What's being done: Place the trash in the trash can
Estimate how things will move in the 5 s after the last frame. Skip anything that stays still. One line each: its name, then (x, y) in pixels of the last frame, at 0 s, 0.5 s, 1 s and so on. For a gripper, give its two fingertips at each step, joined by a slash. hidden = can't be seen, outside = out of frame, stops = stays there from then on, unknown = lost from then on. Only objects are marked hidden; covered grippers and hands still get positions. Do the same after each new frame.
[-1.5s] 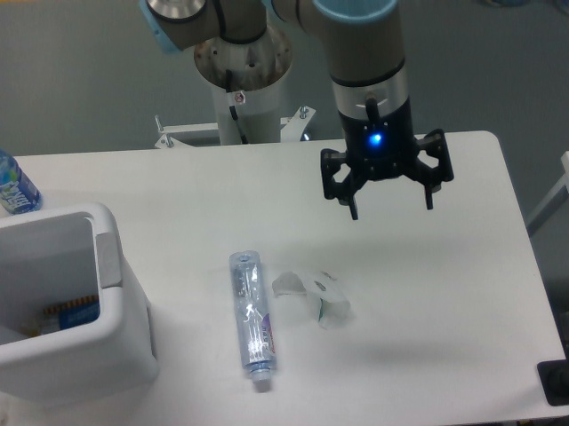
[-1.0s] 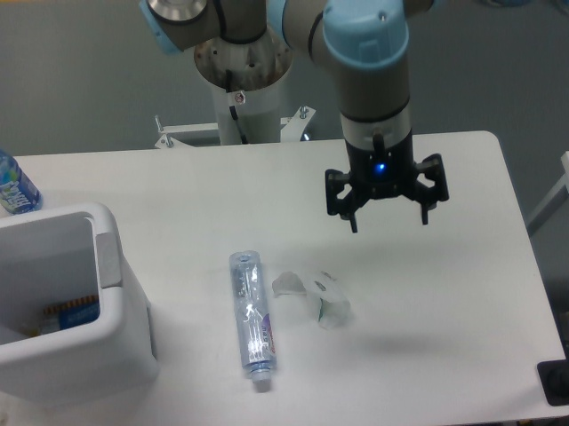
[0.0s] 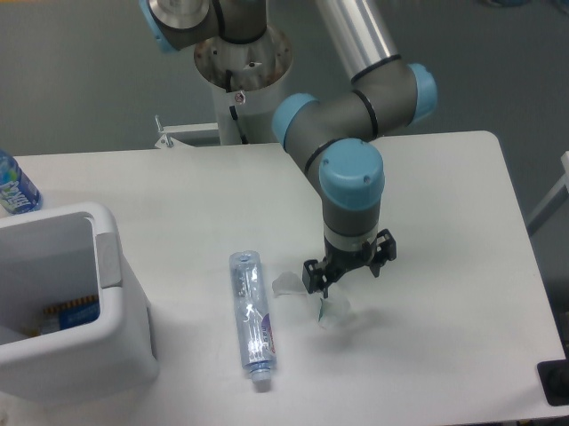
crumpled white plastic wrapper: (315, 296) (314, 288) (314, 280) (321, 274) (337, 270) (354, 267) (246, 264) (123, 261) (19, 263) (64, 302) (84, 319)
gripper: (377, 272)/(331, 292) (370, 290)/(328, 313) (355, 287)/(331, 300) (352, 290)/(352, 290) (385, 292)/(385, 292) (412, 282)/(412, 282) (321, 272)/(321, 272) (160, 270)/(160, 270) (48, 287)/(46, 287) (96, 291)/(20, 274) (227, 305)/(153, 305)

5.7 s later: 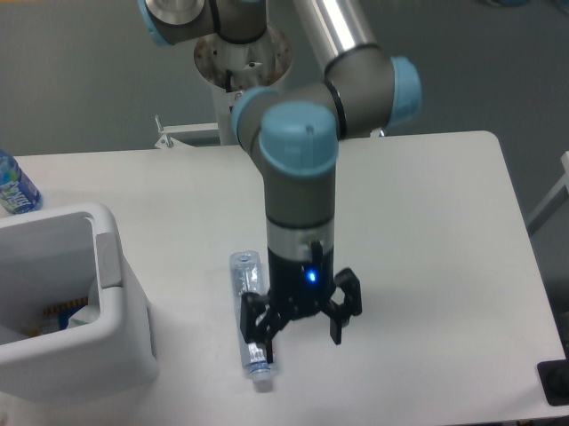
clear plastic bottle: (252, 315) (252, 315) (252, 315) (252, 315) (252, 315) (255, 315) (255, 315) (255, 315) (256, 315) (274, 317) (308, 316)
gripper: (340, 336)/(278, 353) (334, 367)/(280, 383) (302, 378)/(251, 391) (299, 375)/(250, 388) (296, 379)/(257, 389) (287, 381)/(264, 387) (285, 381)/(263, 386) (281, 382)/(268, 386) (277, 383)/(272, 385) (299, 394)/(293, 395) (361, 379)/(353, 382)

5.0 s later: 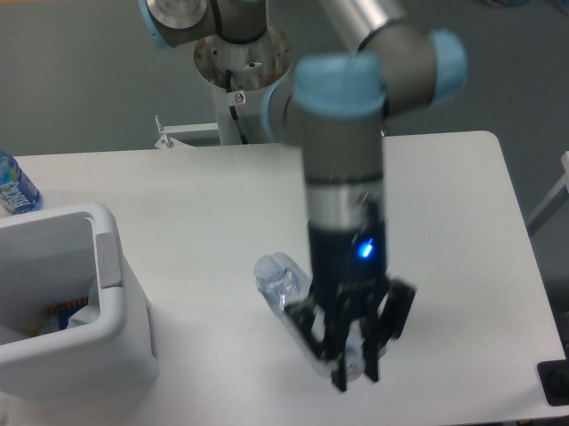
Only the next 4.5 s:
clear plastic bottle: (308, 316) (259, 283) (152, 270) (53, 269) (11, 285) (11, 298) (22, 299) (31, 300) stops
gripper: (361, 379)/(353, 382) (337, 330)/(327, 331) (167, 317)/(156, 316) (59, 316)/(48, 314) (17, 336)/(2, 332) (23, 348)/outside (48, 350)/outside (56, 345)/outside (191, 332)/(100, 332) (399, 235)/(328, 262)

